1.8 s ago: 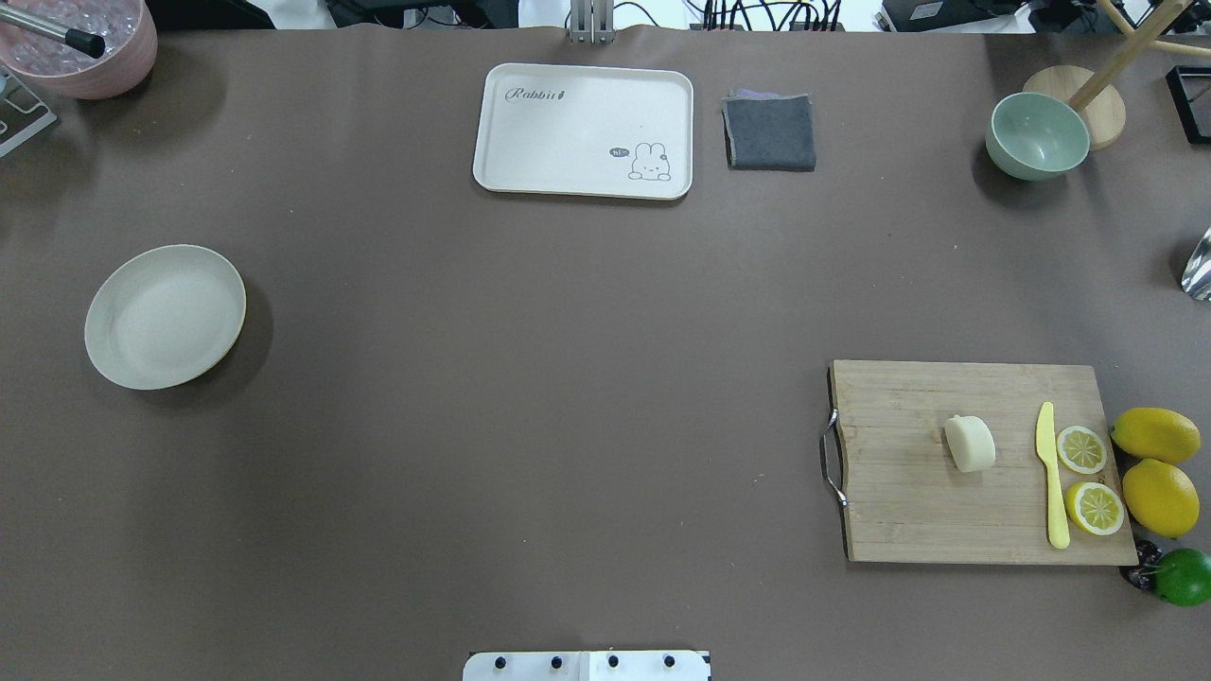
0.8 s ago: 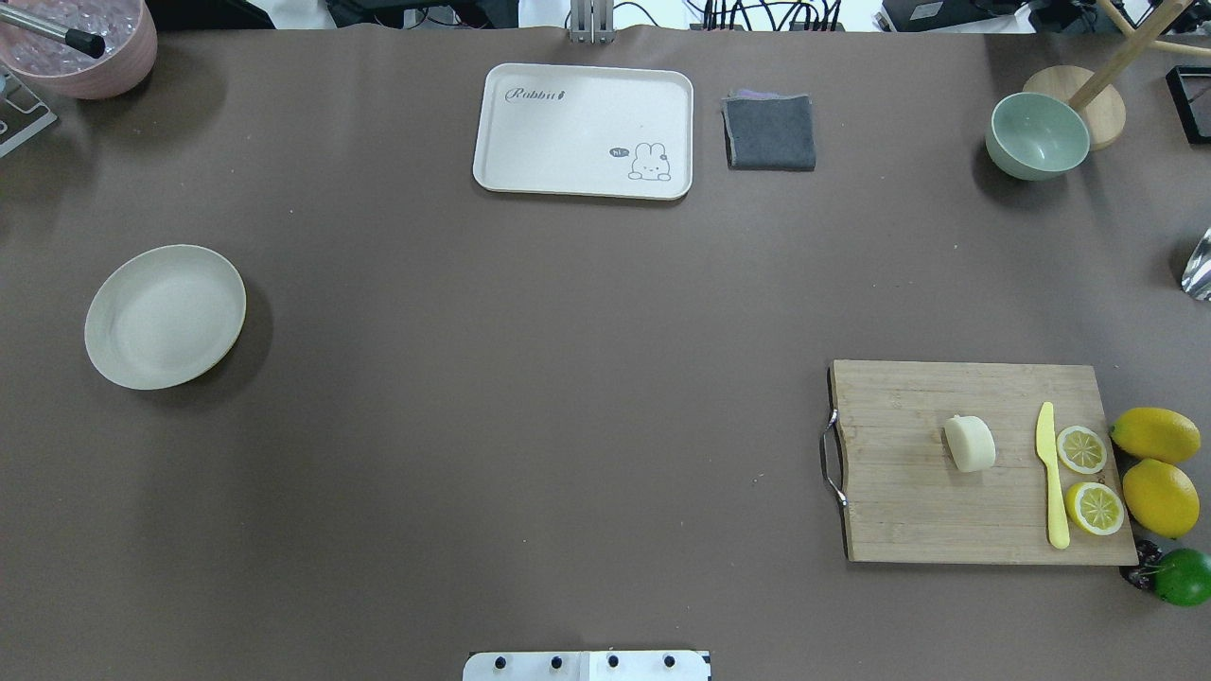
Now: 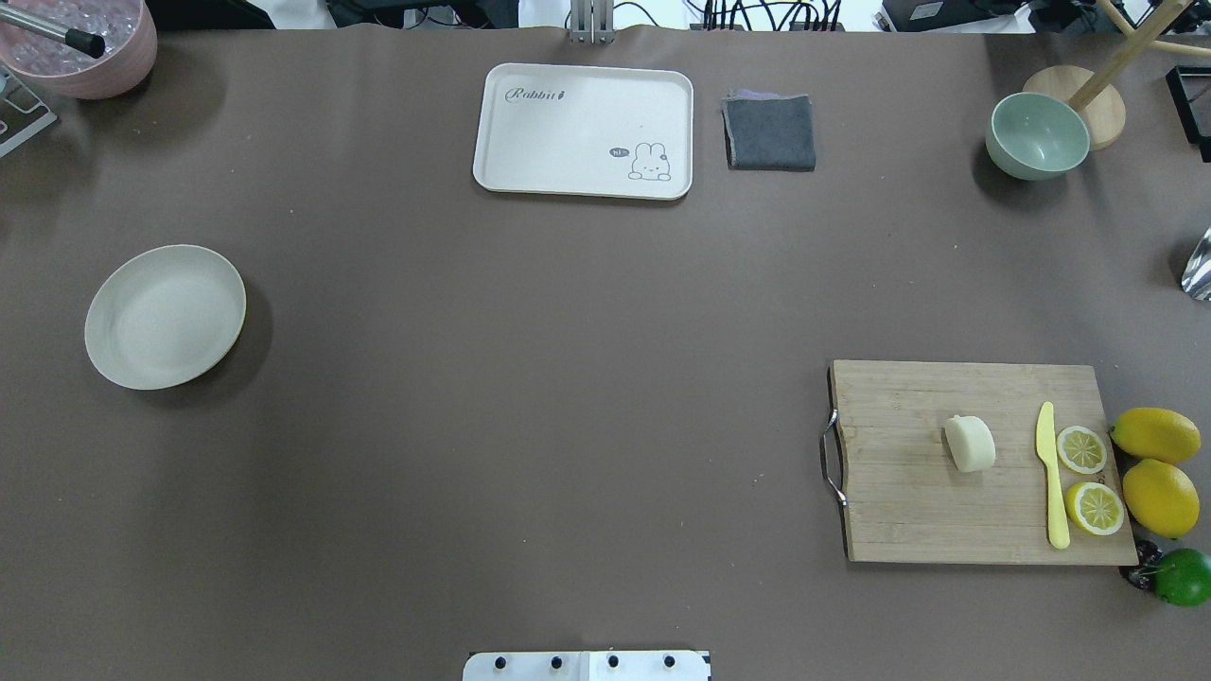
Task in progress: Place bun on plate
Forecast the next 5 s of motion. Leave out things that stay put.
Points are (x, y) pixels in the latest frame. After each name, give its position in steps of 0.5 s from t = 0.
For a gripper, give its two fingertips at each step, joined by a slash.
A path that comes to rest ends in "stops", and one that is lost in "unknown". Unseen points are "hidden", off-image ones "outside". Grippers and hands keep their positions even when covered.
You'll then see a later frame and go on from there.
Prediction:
round cream plate: (165, 316) (165, 316) (165, 316) (165, 316) (165, 316) (165, 316) (165, 316) (165, 316) (165, 316) (167, 314) (184, 296)
robot's left gripper: outside outside outside outside outside outside outside outside/(53, 198) (73, 238)/(123, 258) (108, 258)/(151, 279) (128, 270)/(147, 280)
robot's right gripper: (1209, 153)/outside (1188, 162)/outside (1174, 165)/outside (1173, 167)/outside (1170, 170)/outside (1156, 158)/outside (1099, 152)/(1170, 138) (1067, 160)/(1136, 144) (1061, 152)/(1132, 135) stops

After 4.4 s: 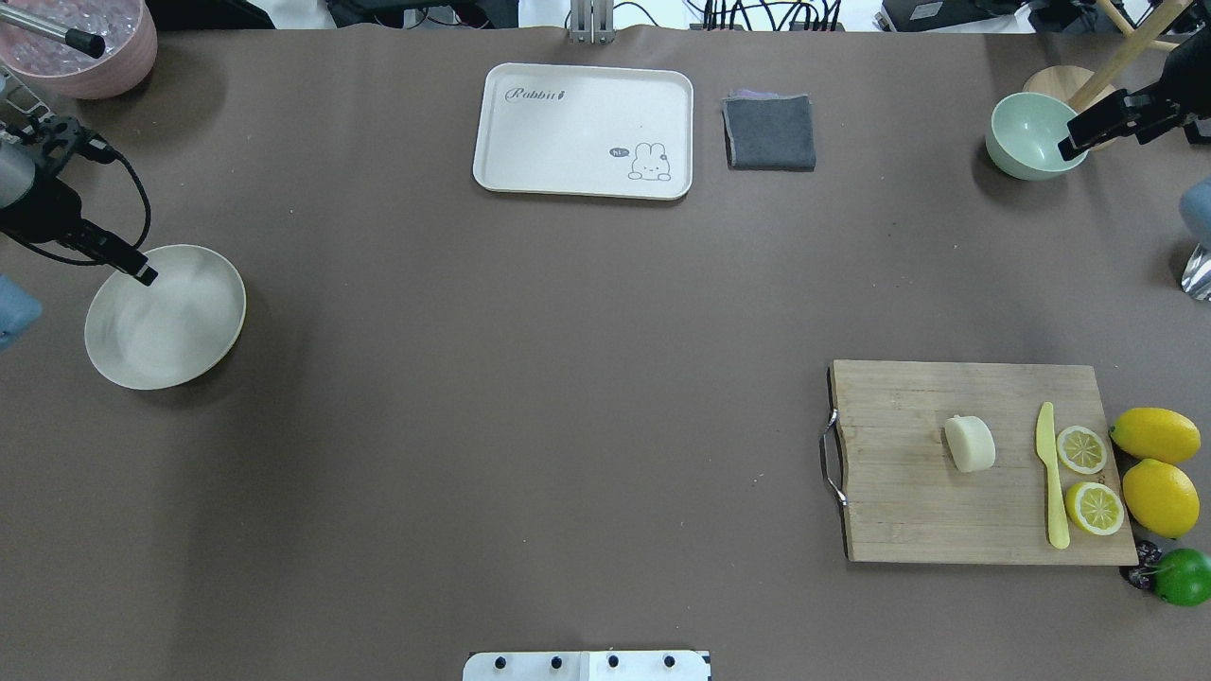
round cream plate: (165, 316) (182, 298) (199, 280) (263, 200) (386, 222) (529, 275) (587, 343) stops
robot's left gripper: (106, 257)/(149, 277) (124, 268)/(150, 282) (137, 252)/(139, 254) (188, 174)/(191, 175) (304, 178)/(306, 178) (448, 253)/(451, 254) (509, 313)/(515, 315) (471, 267)/(517, 279) (333, 166)/(390, 182) (172, 102)/(226, 119) (132, 88)/(187, 108)
robot's right gripper: (1067, 152)/(1139, 136) (1067, 149)/(1141, 134) (1062, 143)/(1135, 128) (1054, 138)/(1128, 123) (1047, 141)/(1120, 127) (1035, 145)/(1108, 131) (1020, 152)/(1091, 137) (1014, 155)/(1085, 140) (1003, 171)/(1073, 156) (967, 213)/(1034, 197) (946, 270)/(1014, 258)

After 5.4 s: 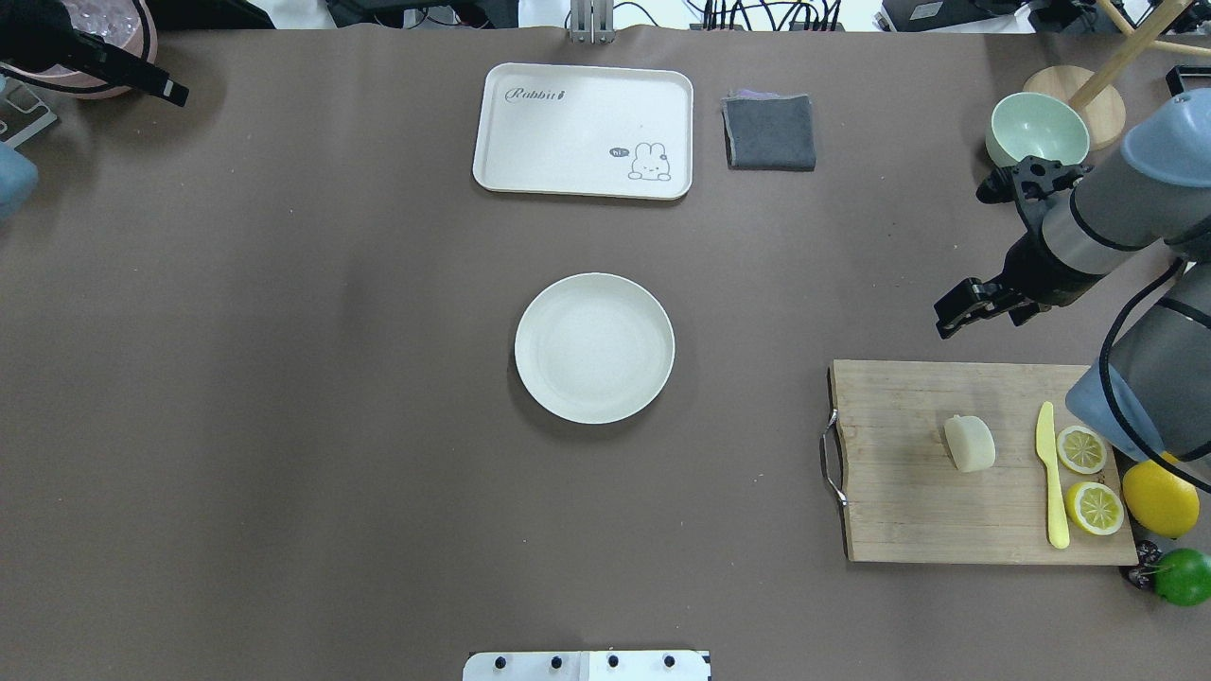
white steamed bun: (969, 443) (969, 443) (969, 443) (969, 443) (976, 442) (965, 419) (928, 351) (871, 266) (790, 241) (705, 254) (627, 281)
robot's left gripper: (126, 75)/(182, 96) (122, 57)/(181, 79) (120, 51)/(181, 74) (120, 47)/(182, 71) (123, 45)/(185, 70) (124, 43)/(186, 68) (137, 47)/(198, 73) (156, 43)/(217, 69) (163, 27)/(225, 54) stops
robot's right gripper: (941, 329)/(1009, 317) (940, 385)/(1010, 372) (936, 421)/(1005, 405) (936, 438)/(999, 422) (959, 438)/(986, 431) (957, 416)/(968, 413) (922, 349)/(929, 347) (864, 261)/(871, 260) (793, 212)/(801, 210) (697, 209)/(704, 207) (622, 273)/(629, 271)

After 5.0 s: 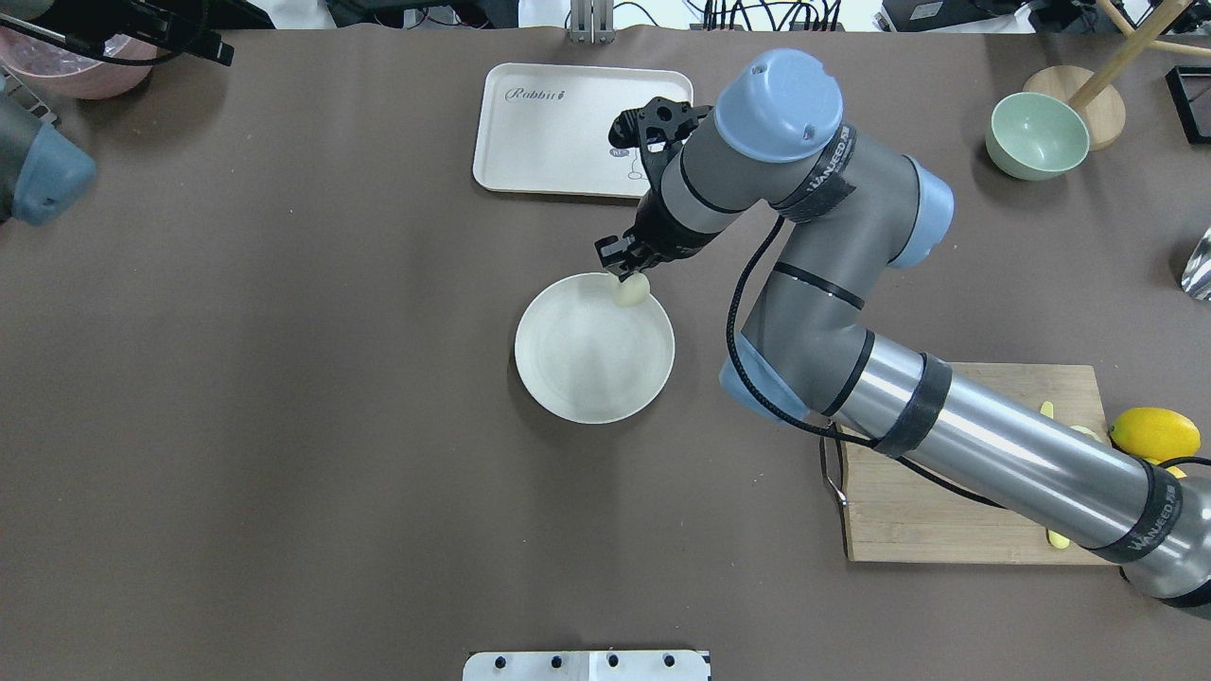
white steamed bun: (628, 280) (604, 321) (600, 334) stops
robot's left gripper: (163, 34)/(227, 56) (156, 42)/(221, 62) (154, 48)/(219, 65) (153, 50)/(218, 67) (145, 53)/(210, 70) (140, 49)/(205, 66) (67, 31)/(133, 40) outside/(33, 12) outside outside outside
robot's right gripper: (623, 271)/(630, 270) (590, 321)/(597, 318) (586, 328)/(602, 322) (561, 335)/(618, 313) (557, 331)/(620, 306) (581, 277)/(648, 255) (684, 213)/(751, 193) (794, 136)/(862, 115) (920, 118)/(986, 87) (1055, 124)/(1120, 85) (1128, 135)/(1193, 93)

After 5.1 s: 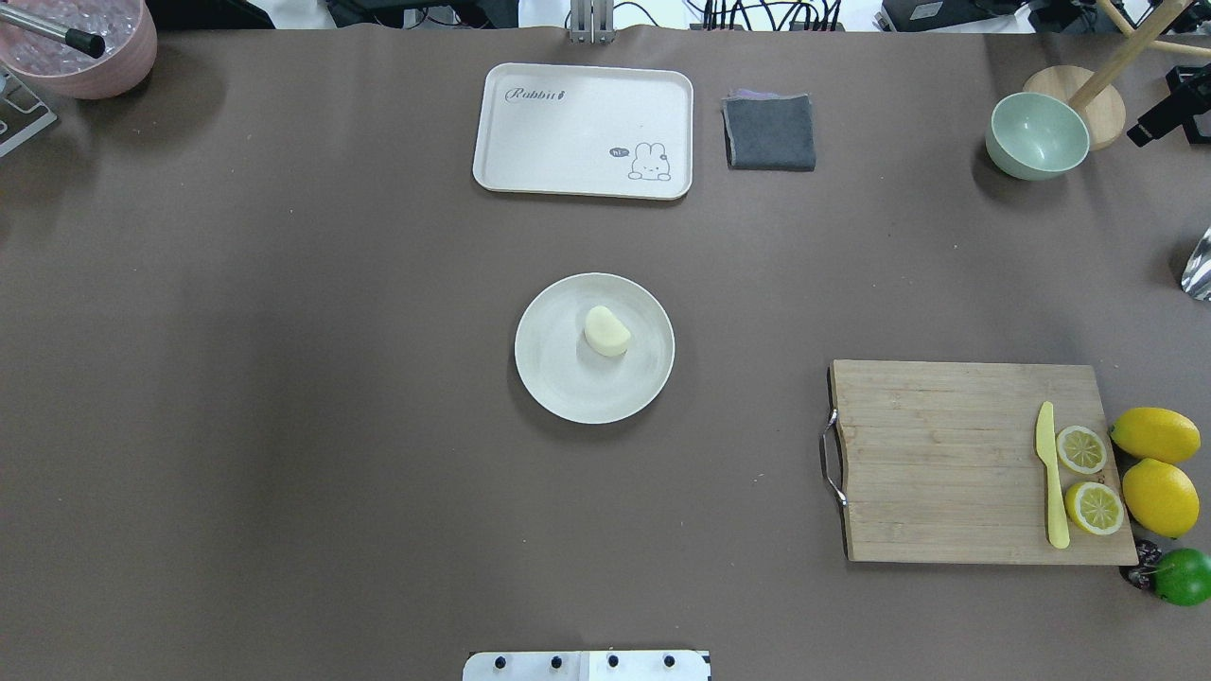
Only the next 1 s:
robot's right gripper: (1140, 137)/(1204, 94) (1173, 135)/outside (1185, 136)/outside

